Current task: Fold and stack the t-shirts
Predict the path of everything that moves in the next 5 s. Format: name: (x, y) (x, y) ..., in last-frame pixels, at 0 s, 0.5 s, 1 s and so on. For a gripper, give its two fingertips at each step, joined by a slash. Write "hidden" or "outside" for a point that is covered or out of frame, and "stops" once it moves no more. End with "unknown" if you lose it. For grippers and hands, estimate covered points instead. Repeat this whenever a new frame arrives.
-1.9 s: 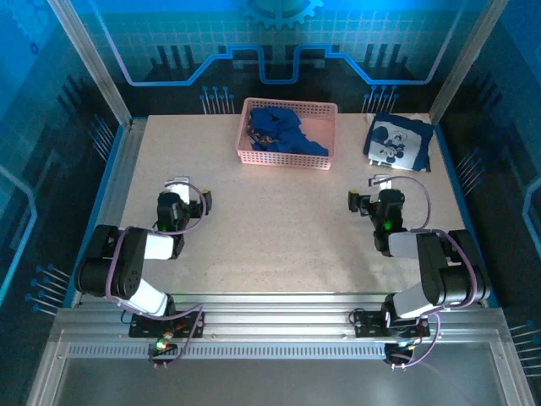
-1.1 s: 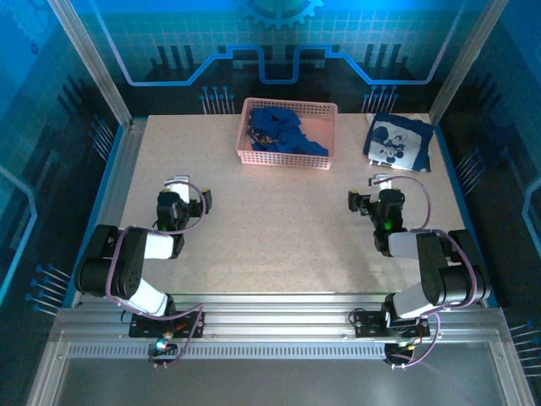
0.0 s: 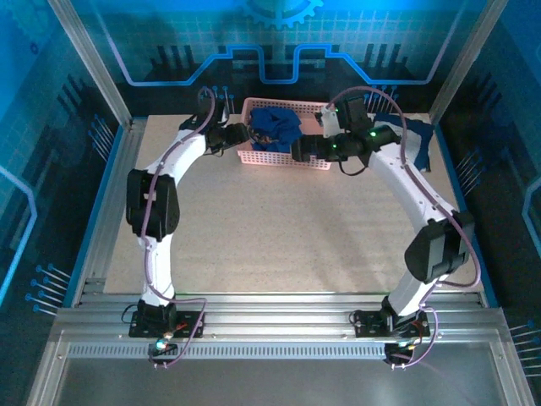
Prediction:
pink plastic basket: (287, 133) (287, 133) (281, 155) (276, 177) (267, 184) (238, 173) (158, 161) (147, 153) (141, 148) stops
blue printed t-shirt: (281, 134) (281, 134) (275, 156) (269, 178) (260, 184) (278, 106) (347, 148) (334, 168) (311, 165) (300, 181) (314, 215)
robot's left gripper: (225, 144)/(243, 137) (229, 149)/(241, 145) (232, 162)/(235, 161) (225, 199)/(228, 198) (219, 211)/(222, 209) (197, 206)/(200, 204) (153, 200)/(154, 198) (145, 194)/(145, 192) (155, 194)/(155, 170) (159, 155)/(165, 126) (217, 207)/(234, 186)
robot's right gripper: (294, 153)/(320, 153) (280, 140)/(305, 141) (276, 134)/(301, 133) (266, 171)/(287, 165) (259, 178)/(261, 178) (297, 32)/(298, 32) (354, 43)/(355, 43) (322, 126)/(323, 126) (297, 63)/(298, 63) (330, 136)/(331, 137) (356, 191)/(372, 198)

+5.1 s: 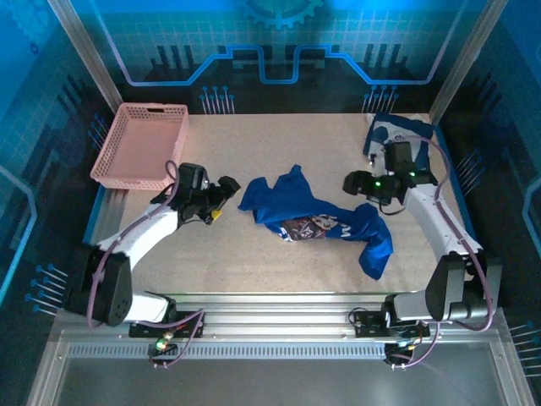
blue printed t-shirt: (316, 219) (316, 219) (312, 211) (308, 202) (304, 194) (292, 202) (280, 211) (270, 218) stops
robot's left gripper: (221, 210)/(237, 190) (239, 215)/(251, 203) (252, 210)/(262, 199) (273, 199)/(276, 197) (260, 150)/(260, 150) (199, 38)/(199, 38) (323, 224)/(334, 225) (246, 181)/(266, 170) (211, 257)/(228, 240) (206, 269)/(220, 254) (211, 262)/(222, 249)
robot's right gripper: (346, 187)/(366, 194) (299, 204)/(319, 204) (319, 202)/(341, 205) (365, 227)/(386, 237) (362, 186)/(363, 187) (321, 94)/(323, 94) (369, 143)/(382, 155) (325, 196)/(343, 202) (297, 249)/(314, 244) (304, 227)/(319, 222) (311, 224)/(325, 221)

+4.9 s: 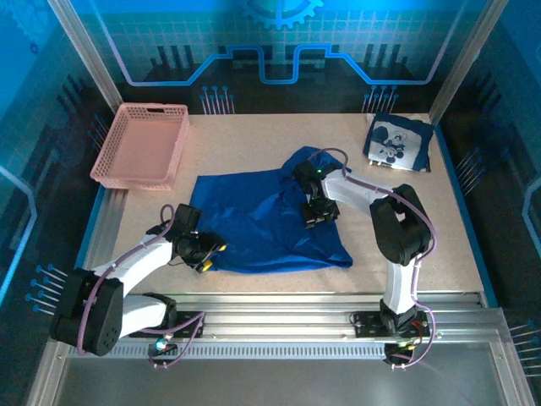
robot's left gripper: (210, 262)/(222, 249) (212, 260)/(219, 252) (213, 253)/(214, 252) (210, 249)/(211, 247) (192, 256)/(201, 244) (189, 275)/(198, 263) (193, 251)/(203, 238) (204, 233)/(213, 226) (208, 237)/(217, 232) (211, 234)/(212, 234) (209, 232)/(209, 231)
robot's right gripper: (312, 224)/(326, 220) (320, 220)/(321, 220) (359, 201)/(359, 202) (387, 231)/(387, 231) (383, 230)/(384, 230) (381, 229)/(382, 230) (381, 233)/(381, 233) stops

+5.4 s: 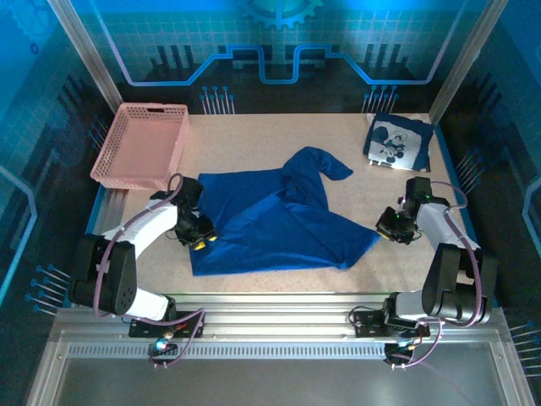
blue printed t-shirt: (276, 220) (276, 220) (276, 219) (276, 217) (279, 192) (275, 148) (294, 160) (301, 168) (306, 127) (310, 86) (304, 147)
robot's left gripper: (204, 244)/(212, 239) (209, 247)/(217, 242) (211, 241)/(212, 240) (205, 235)/(206, 234) (186, 187)/(186, 187) (171, 109)/(171, 109) (150, 87)/(150, 87) (169, 73)/(169, 73) (201, 42)/(201, 42) (182, 19)/(184, 19) (201, 175)/(203, 174)
robot's right gripper: (380, 232)/(381, 233) (380, 233)/(381, 233) (380, 233)/(381, 233) (381, 230)/(382, 230) (389, 176)/(389, 177) (417, 92)/(417, 93) (461, 69)/(461, 70) (460, 41)/(460, 41) (421, 16)/(421, 16) outside (395, 184)/(395, 184)

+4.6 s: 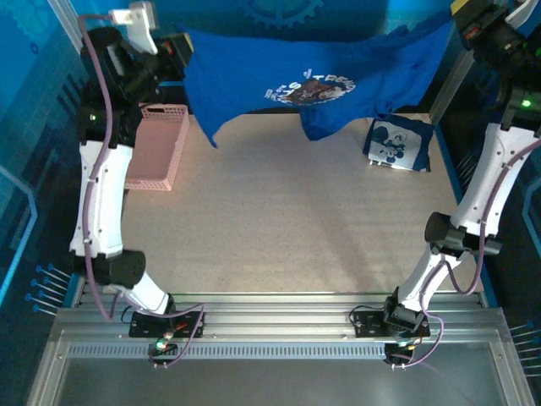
blue printed t-shirt: (311, 78) (303, 165) (297, 180) (292, 196) (287, 208) (287, 208) (289, 197) stops
robot's left gripper: (185, 37)/(187, 37) (202, 199)/(203, 199) (190, 243)/(192, 242) (180, 268)/(194, 253) (171, 241)/(191, 221) (181, 229)/(197, 216) (191, 200)/(204, 190) (174, 182)/(195, 164) (179, 224)/(196, 209) (185, 229)/(197, 220) (189, 243)/(198, 235)
robot's right gripper: (453, 6)/(454, 6) (389, 210)/(389, 210) (390, 233)/(390, 233) (383, 238)/(390, 245) (383, 213)/(400, 230) (379, 217)/(388, 224) (382, 211)/(388, 217) (384, 186)/(401, 202) (370, 220)/(385, 232) (369, 223)/(382, 234) (370, 226)/(381, 235)

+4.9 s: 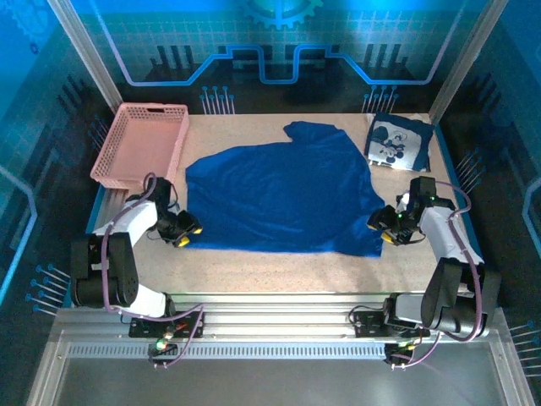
robot's left gripper: (188, 240)/(198, 232) (190, 246)/(199, 239) (189, 244)/(201, 234) (185, 244)/(197, 232) (182, 249)/(196, 235) (183, 248)/(193, 236) (184, 243)/(192, 235) (186, 241)/(189, 238) (186, 235)/(186, 235) (182, 222)/(182, 222) (174, 217)/(174, 217)
robot's right gripper: (370, 225)/(381, 235) (367, 228)/(377, 236) (366, 213)/(375, 220) (364, 212)/(370, 216) (367, 207)/(367, 207) (366, 211)/(367, 211) (366, 211)/(366, 212) (366, 212)/(366, 212) (366, 211)/(367, 212) (371, 196)/(371, 196) (375, 190)/(375, 190)

